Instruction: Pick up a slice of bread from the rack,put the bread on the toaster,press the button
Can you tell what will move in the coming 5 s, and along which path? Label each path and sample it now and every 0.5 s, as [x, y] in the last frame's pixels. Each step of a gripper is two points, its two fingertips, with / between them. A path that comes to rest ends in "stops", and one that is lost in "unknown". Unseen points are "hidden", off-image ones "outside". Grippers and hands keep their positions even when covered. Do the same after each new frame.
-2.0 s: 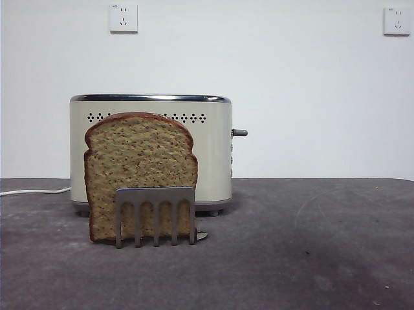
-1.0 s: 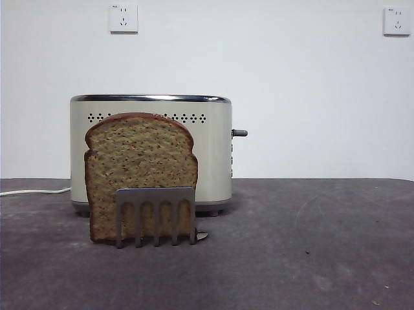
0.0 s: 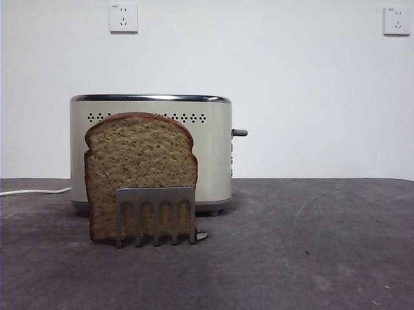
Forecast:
slice of multigrain bread: [141, 179] [141, 179] [141, 179] [141, 179] [155, 114] [152, 1] [142, 30] [145, 58] [144, 78] [148, 111] [145, 109]
left gripper: outside [116, 51]/[118, 38] [142, 146]/[144, 127] [145, 141]/[145, 134] [154, 70]/[153, 67] outside outside [145, 33]/[145, 31] [144, 50]/[143, 49] [158, 62]/[156, 61] outside

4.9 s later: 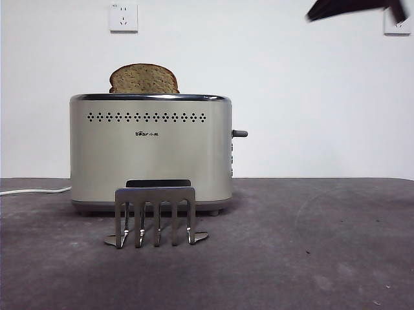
slice of multigrain bread: [145, 109] [145, 109] [145, 109] [145, 124] [145, 135] [145, 135] [145, 130] [144, 108] stops
grey toaster lever: [240, 134] [240, 134] [240, 134] [241, 147] [240, 160] [240, 160] [240, 152] [240, 132] stops
right gripper: [308, 17]/[309, 19] [257, 79]/[258, 80] [238, 115]/[239, 116] [236, 139]/[237, 140] [238, 153]/[239, 154] [238, 153]/[239, 154] [243, 140]/[244, 140] [278, 13]/[280, 15] outside outside outside

